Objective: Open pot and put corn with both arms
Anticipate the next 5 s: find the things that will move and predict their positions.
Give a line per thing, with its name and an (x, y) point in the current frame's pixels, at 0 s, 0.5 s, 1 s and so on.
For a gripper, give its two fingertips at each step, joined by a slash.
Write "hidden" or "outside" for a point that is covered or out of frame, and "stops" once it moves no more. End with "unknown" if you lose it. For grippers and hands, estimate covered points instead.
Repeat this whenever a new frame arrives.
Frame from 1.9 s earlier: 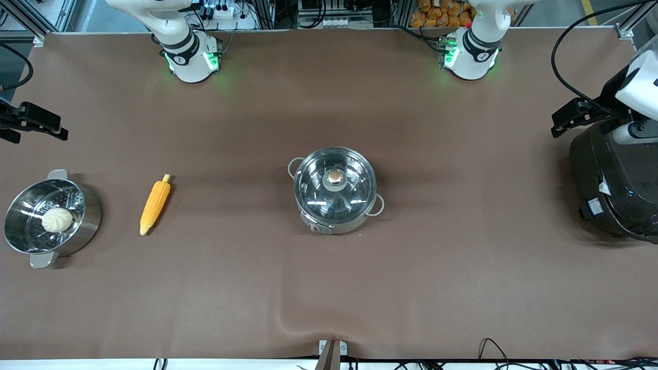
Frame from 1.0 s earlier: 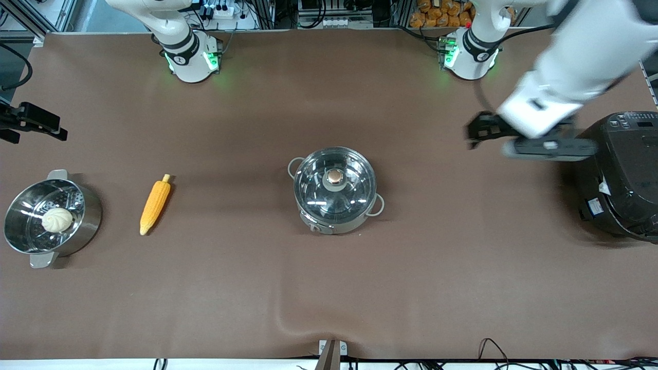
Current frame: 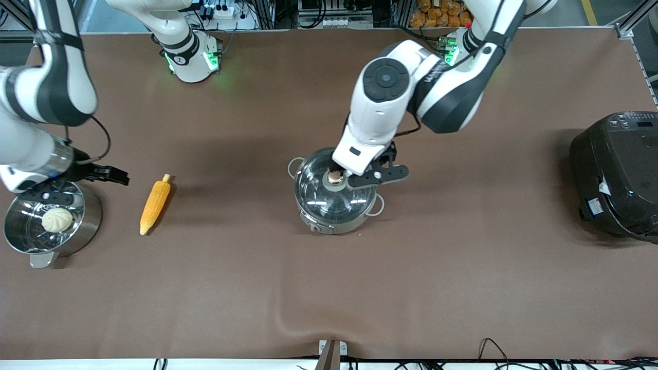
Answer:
yellow corn cob: (155, 205) (155, 205) (155, 205) (154, 205) (154, 205) (154, 205) (155, 207) (163, 208) (174, 210) stops
robot's left gripper: (342, 173)/(375, 167) (327, 176)/(359, 170) (319, 178)/(350, 173) (318, 178)/(348, 174) (320, 180)/(348, 176) (322, 181)/(348, 177) (324, 182)/(348, 178) (324, 182)/(348, 178) (326, 181)/(345, 179) stops
robot's right gripper: (94, 178)/(125, 182) (130, 179)/(155, 188) (156, 188)/(177, 198) (152, 195)/(173, 205) (147, 197)/(164, 206) (151, 196)/(166, 205) (155, 199)/(164, 204) (165, 200)/(175, 203) (175, 202)/(186, 204) stops

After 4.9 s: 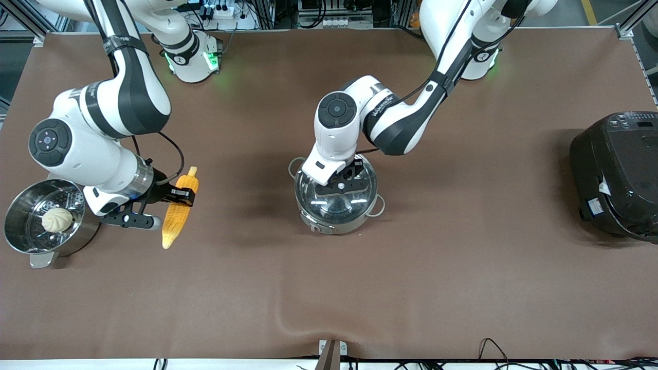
yellow corn cob: (179, 209) (180, 208) (257, 182) (324, 176) (335, 187) (341, 191) stops
glass lid with knob: (335, 184) (366, 190) (459, 196) (521, 199) (489, 202) (470, 199) stops
robot's left gripper: (327, 181)/(344, 179) (356, 182)/(375, 180) (450, 190)/(472, 187) (529, 197)/(550, 194) (488, 208)/(504, 204) (467, 198)/(481, 194) (463, 197)/(480, 193) (488, 205)/(521, 198) (522, 203)/(561, 193) (541, 170)/(579, 157) (554, 152)/(594, 139)
robot's right gripper: (179, 202)/(191, 203) (180, 201)/(191, 202) (252, 175)/(265, 174) (328, 165)/(340, 164) (334, 177)/(344, 176) (331, 182)/(350, 181) (285, 186)/(317, 188) (153, 205)/(190, 205) (71, 151)/(112, 151) (48, 132)/(92, 132) (42, 136)/(84, 135)

